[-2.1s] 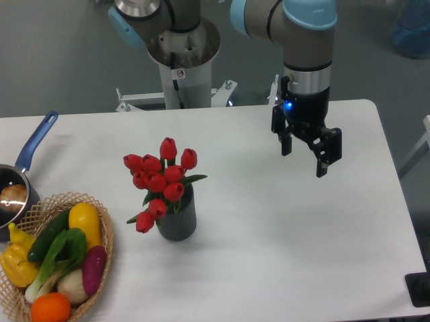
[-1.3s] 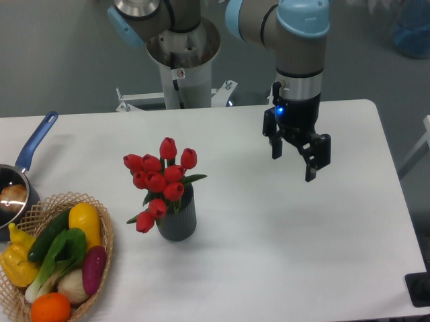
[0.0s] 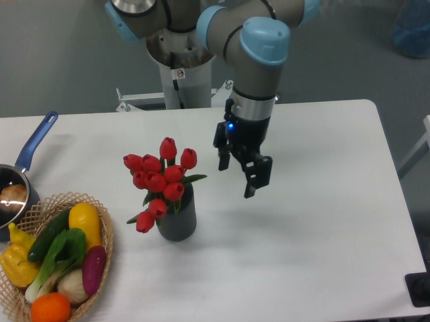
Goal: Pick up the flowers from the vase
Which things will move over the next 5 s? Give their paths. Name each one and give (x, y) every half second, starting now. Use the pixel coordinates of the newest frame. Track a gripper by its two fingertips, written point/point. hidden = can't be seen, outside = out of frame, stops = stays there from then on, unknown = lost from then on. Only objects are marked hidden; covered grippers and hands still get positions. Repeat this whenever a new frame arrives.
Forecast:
red tulip bouquet: (164, 184) (164, 184) (164, 184) (163, 183) (163, 183) (162, 184) (161, 187) (161, 188) (161, 186) (162, 178) (163, 166)
gripper: (247, 195)/(223, 170) (220, 201)/(195, 175) (206, 198)/(181, 169) (192, 197)/(167, 166) (185, 200)/(161, 168) (182, 204)/(158, 172) (177, 204)/(157, 176) (173, 201)/(159, 183) (172, 201)/(158, 182) (172, 197)/(157, 178) (173, 186)/(157, 167)

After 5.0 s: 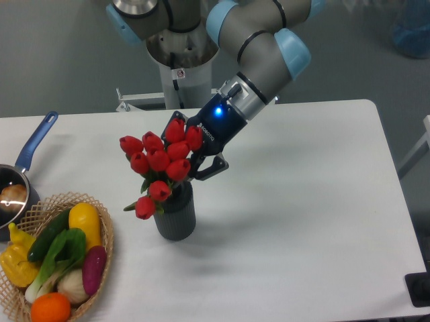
red tulip bouquet: (163, 166) (170, 155) (178, 154) (190, 175) (191, 176) (177, 167) (168, 150) (170, 138) (196, 141) (221, 146) (246, 152)
gripper: (173, 186)/(157, 167) (178, 176)/(160, 157) (190, 167)/(169, 147) (193, 157)/(175, 140) (185, 156)/(168, 138) (174, 148)/(156, 129) (165, 127)/(146, 107) (172, 116)/(152, 95) (203, 114)/(182, 94) (235, 126)/(213, 107) (252, 129)/(232, 112)

